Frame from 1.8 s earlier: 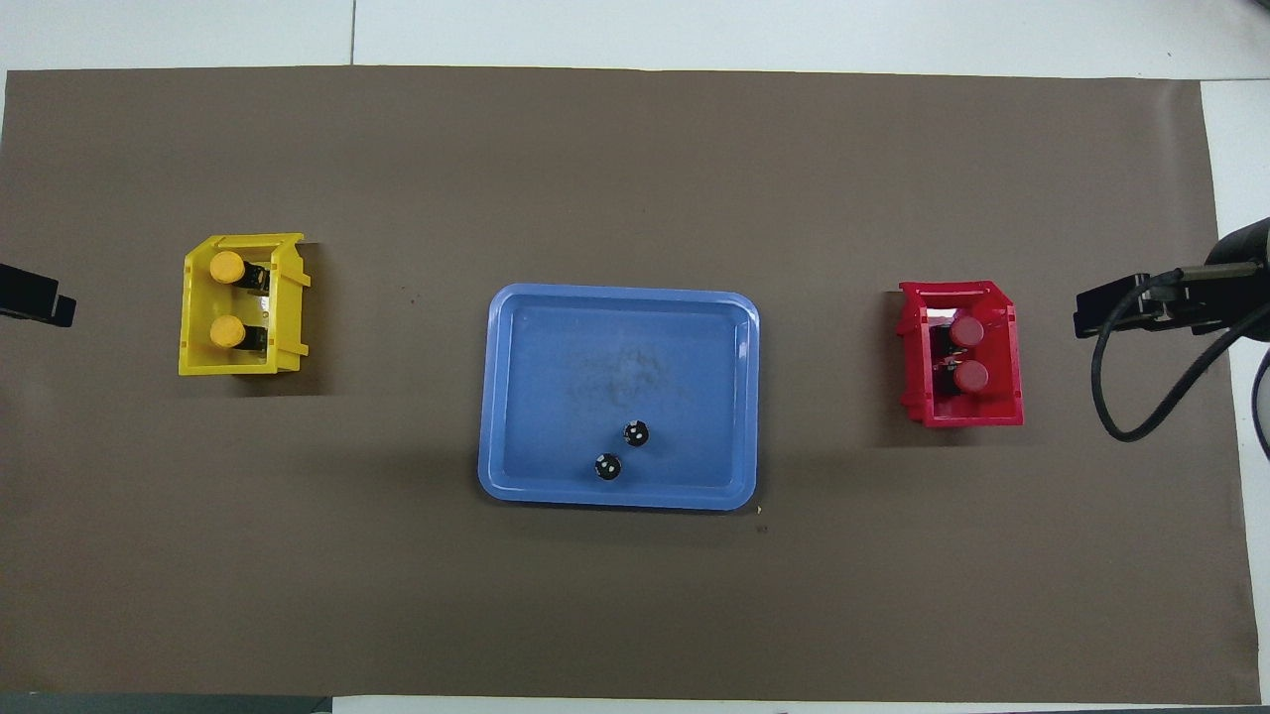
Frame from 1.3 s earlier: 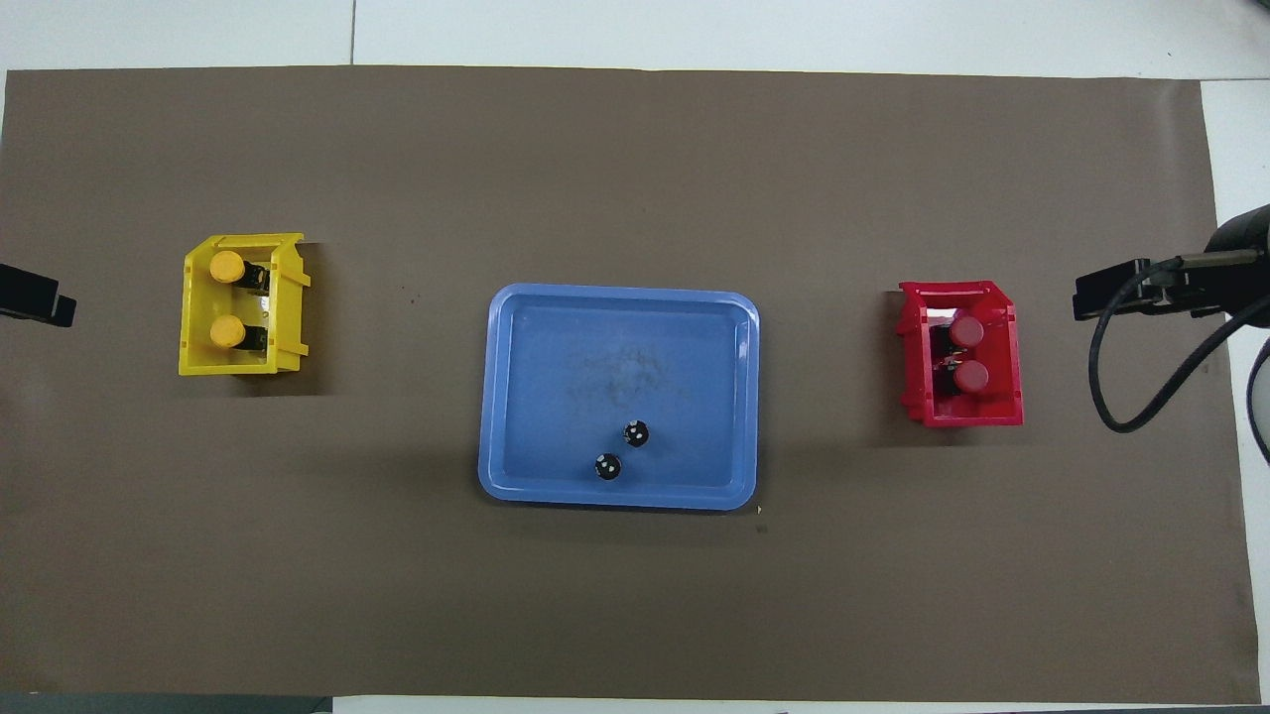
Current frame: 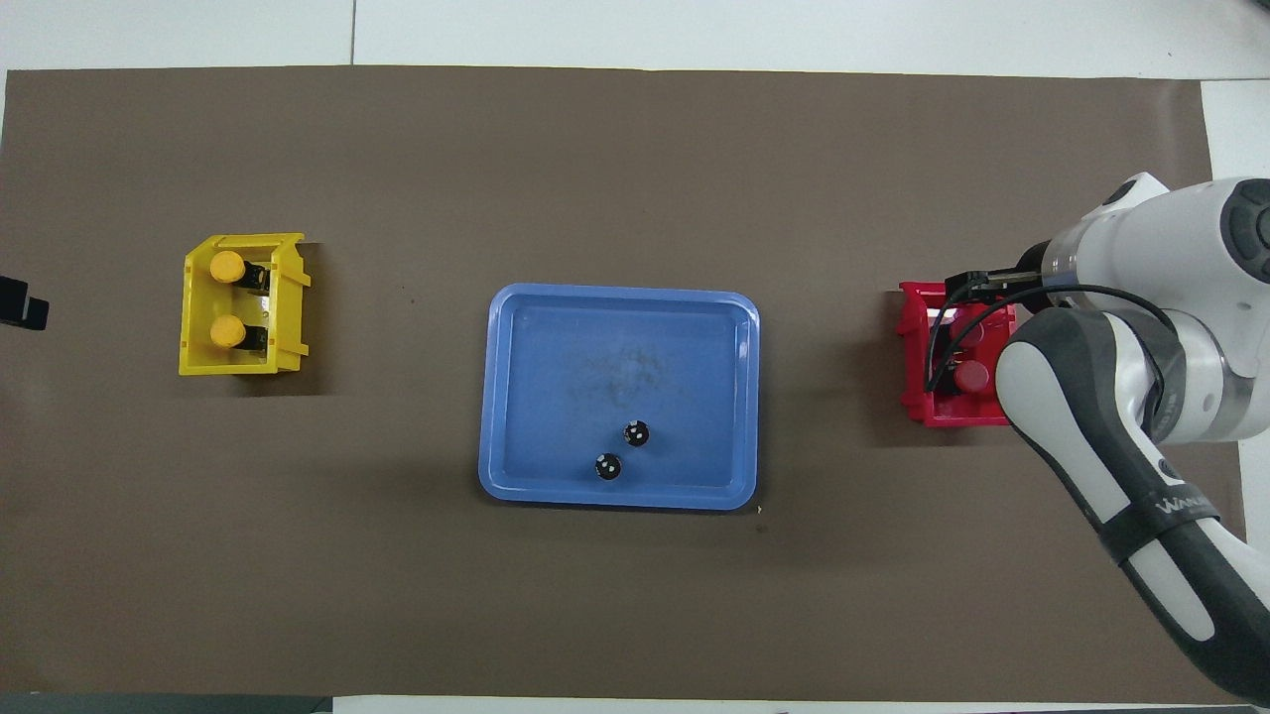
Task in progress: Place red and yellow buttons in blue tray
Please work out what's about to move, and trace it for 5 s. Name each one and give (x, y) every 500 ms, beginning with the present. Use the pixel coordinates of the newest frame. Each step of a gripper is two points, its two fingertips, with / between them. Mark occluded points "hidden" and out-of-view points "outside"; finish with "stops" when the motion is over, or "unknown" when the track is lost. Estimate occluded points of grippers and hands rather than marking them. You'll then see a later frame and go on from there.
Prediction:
red button: (960, 333) (960, 333) (960, 333) (960, 333) (927, 279) (744, 298) hidden hidden (649, 337) stops
yellow button: (236, 333) (236, 333) (236, 333) (236, 333) (236, 333) (236, 333) (236, 333) (236, 333) (207, 289) (363, 306) (569, 347)
robot's left gripper: (31, 314)/outside (106, 325)/(4, 322) (165, 313)/(83, 310) (191, 301)/(114, 298) (234, 312)/(166, 308) (251, 317)/(189, 314) (260, 321)/(199, 318) (251, 327)/(217, 326) (172, 267)/(134, 265) (468, 303)/(432, 304) (578, 338)/(546, 341)
robot's right gripper: (1018, 291)/(955, 293) (1001, 309)/(948, 311) (987, 318)/(940, 320) (978, 322)/(946, 324) (988, 266)/(951, 267) (751, 280)/(717, 273) (684, 315)/(653, 310) (668, 330)/(637, 324) (687, 311)/(633, 300) (962, 249)/(887, 245) (1001, 329)/(941, 331)

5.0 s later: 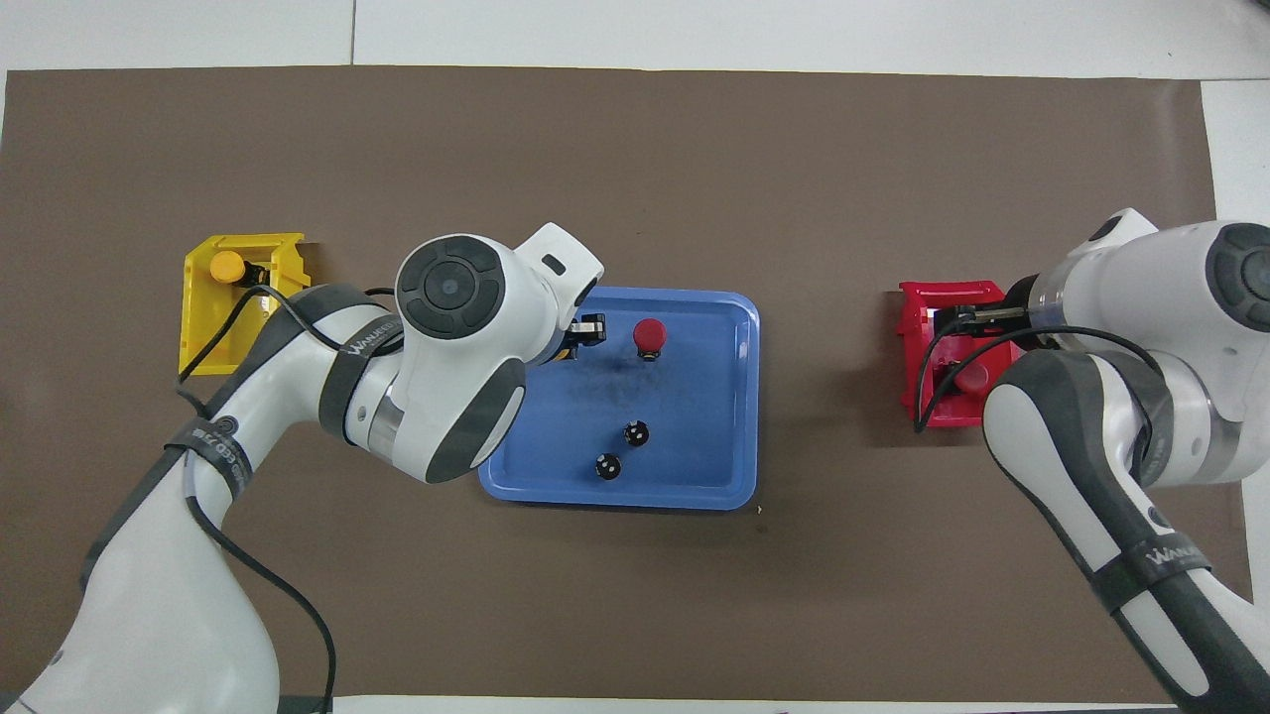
red button: (964, 377) (964, 377) (964, 377) (930, 366) (840, 338) (753, 312) (729, 333) (711, 355) stops
yellow button: (236, 270) (236, 270) (236, 270) (236, 270) (236, 270) (236, 270) (236, 270) (223, 268) (384, 315) (516, 353) (520, 361)
robot's left gripper: (572, 335)/(539, 338) (600, 349)/(559, 352) (495, 299)/(414, 311) (190, 248)/(108, 248) (237, 234)/(173, 234) (254, 244)/(196, 243) (267, 260)/(212, 259) (236, 257)/(205, 257) (357, 241)/(322, 245) (530, 340)/(499, 343) (534, 349)/(498, 352)
robot's right gripper: (1005, 322)/(943, 324) (996, 356)/(940, 359) (996, 359)/(945, 362) (979, 369)/(948, 371) (999, 315)/(962, 316) (771, 302)/(736, 296) (744, 329)/(712, 325) (735, 345)/(704, 342) (781, 322)/(711, 314) (980, 246)/(888, 225) (1167, 273)/(1059, 254)

